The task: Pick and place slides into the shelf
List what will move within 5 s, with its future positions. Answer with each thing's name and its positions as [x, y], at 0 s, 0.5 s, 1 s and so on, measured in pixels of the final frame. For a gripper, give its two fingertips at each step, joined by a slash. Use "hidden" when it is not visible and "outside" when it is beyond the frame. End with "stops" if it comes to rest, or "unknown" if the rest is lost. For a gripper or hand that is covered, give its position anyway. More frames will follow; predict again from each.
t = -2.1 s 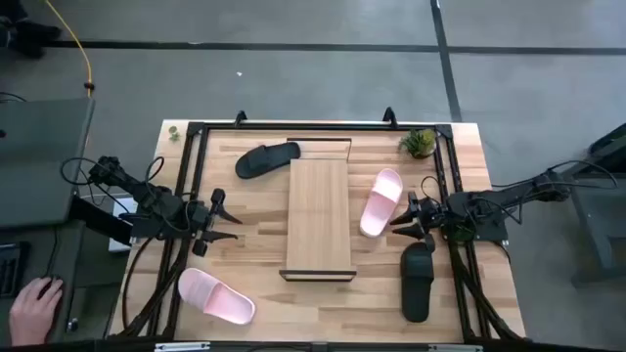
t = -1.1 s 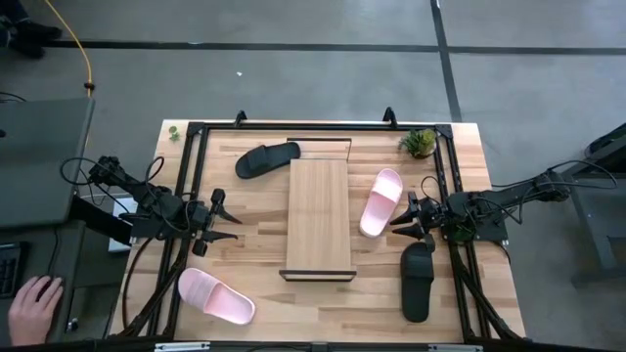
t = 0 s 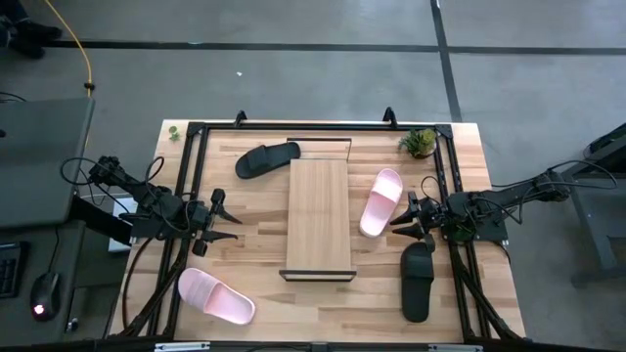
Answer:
robot's left gripper: [241, 225]/[238, 237] [241, 225]/[238, 237] [241, 225]/[238, 237] [241, 225]/[238, 237] [241, 225]/[238, 237] [241, 225]/[238, 237] [241, 225]/[238, 237] [241, 225]/[238, 236] [242, 221]/[239, 232] [240, 207]/[238, 218] [236, 200]/[234, 212]
robot's right gripper: [391, 231]/[389, 224] [391, 231]/[389, 224] [391, 231]/[389, 224] [391, 231]/[389, 224] [391, 231]/[389, 224] [391, 231]/[389, 224] [391, 231]/[389, 224] [391, 231]/[389, 224] [391, 231]/[389, 224] [390, 226]/[388, 219] [394, 219]/[392, 211]

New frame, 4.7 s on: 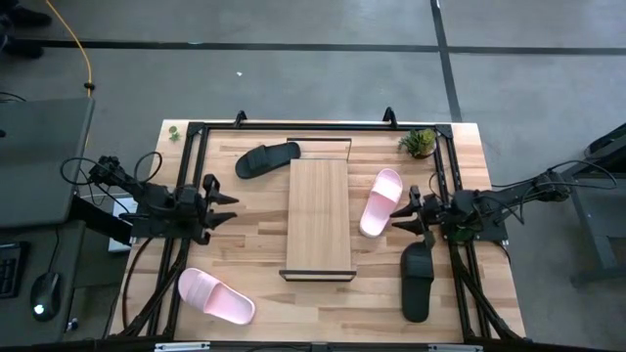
robot's left gripper: [238, 201]/[237, 213] [235, 200]/[232, 212] [226, 187]/[223, 197] [225, 177]/[224, 187] [236, 180]/[235, 191] [246, 185]/[247, 198] stops
robot's right gripper: [391, 223]/[389, 216] [396, 215]/[394, 207] [404, 203]/[402, 195] [415, 190]/[413, 182] [428, 175]/[427, 167] [431, 167]/[430, 158] [416, 167]/[416, 157] [404, 172]/[403, 162] [401, 180]/[400, 170] [398, 200]/[397, 190] [398, 230]/[397, 219]

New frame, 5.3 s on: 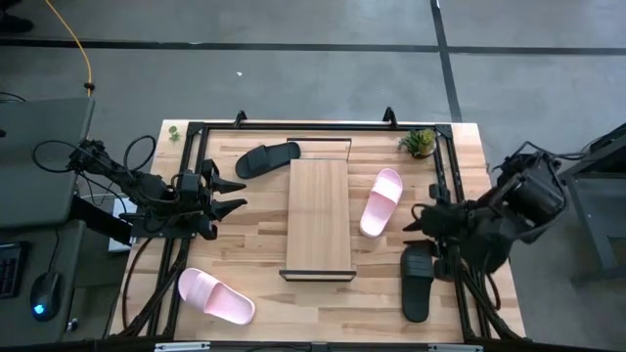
robot's right gripper: [404, 244]/[404, 233] [406, 280]/[406, 269] [408, 304]/[407, 294] [407, 312]/[407, 301] [404, 326]/[404, 315] [399, 329]/[400, 320] [396, 331]/[399, 322] [395, 328]/[398, 320] [408, 306]/[411, 299] [400, 298]/[403, 291] [399, 297]/[403, 291]

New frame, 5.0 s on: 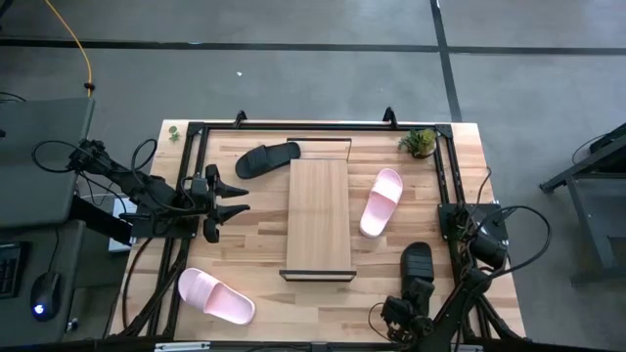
robot's right gripper: [399, 297]/[403, 291] [396, 300]/[400, 293] [391, 303]/[394, 296] [396, 302]/[398, 294] [402, 296]/[404, 289] [415, 287]/[419, 276] [413, 287]/[418, 275] [405, 296]/[411, 283] [402, 291]/[407, 275] [413, 283]/[418, 266] [428, 272]/[438, 258]

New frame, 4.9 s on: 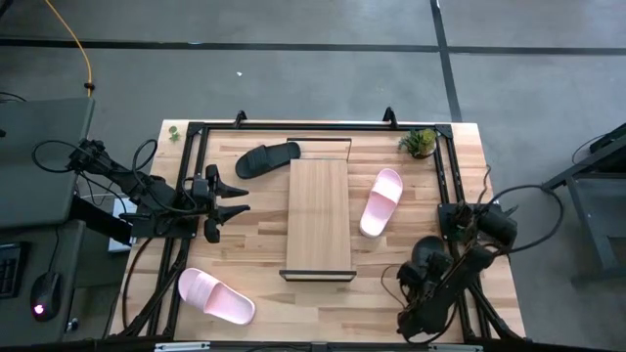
black slide sandal: [424, 275] [424, 275] [424, 275] [425, 275] [425, 275] [415, 275] [404, 264] [394, 250] [380, 243] [364, 237] [348, 232]
robot's right gripper: [425, 272]/[435, 258] [430, 271]/[439, 259] [427, 268]/[435, 256] [430, 260]/[438, 251] [433, 259]/[434, 258] [424, 257]/[424, 257] [414, 249]/[414, 249] [399, 228]/[399, 228] [392, 207]/[392, 207] [368, 198]/[368, 198] [337, 207]/[337, 207]

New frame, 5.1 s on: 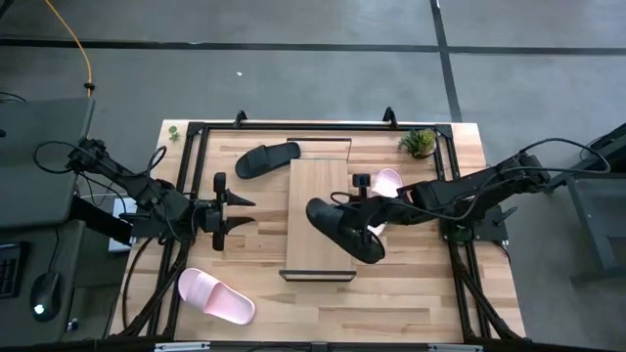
black slide sandal: [345, 231] [341, 241] [336, 251] [334, 255] [333, 257] [329, 259] [323, 260] [320, 260] [320, 258] [321, 254] [322, 252]
robot's left gripper: [256, 206]/[256, 219] [271, 223]/[269, 235] [275, 226]/[273, 238] [286, 229]/[283, 242] [292, 237]/[288, 250] [292, 239]/[288, 252] [292, 240]/[288, 252] [292, 240]/[288, 253] [290, 247]/[289, 249] [291, 244]/[290, 246] [293, 234]/[292, 236]
robot's right gripper: [334, 210]/[334, 210] [326, 227]/[326, 227] [323, 235]/[323, 235] [319, 235]/[319, 235] [319, 237]/[319, 237] [312, 240]/[312, 240] [306, 242]/[306, 242] [306, 240]/[306, 240] [306, 240]/[306, 240] [306, 236]/[306, 236] [310, 224]/[310, 214]

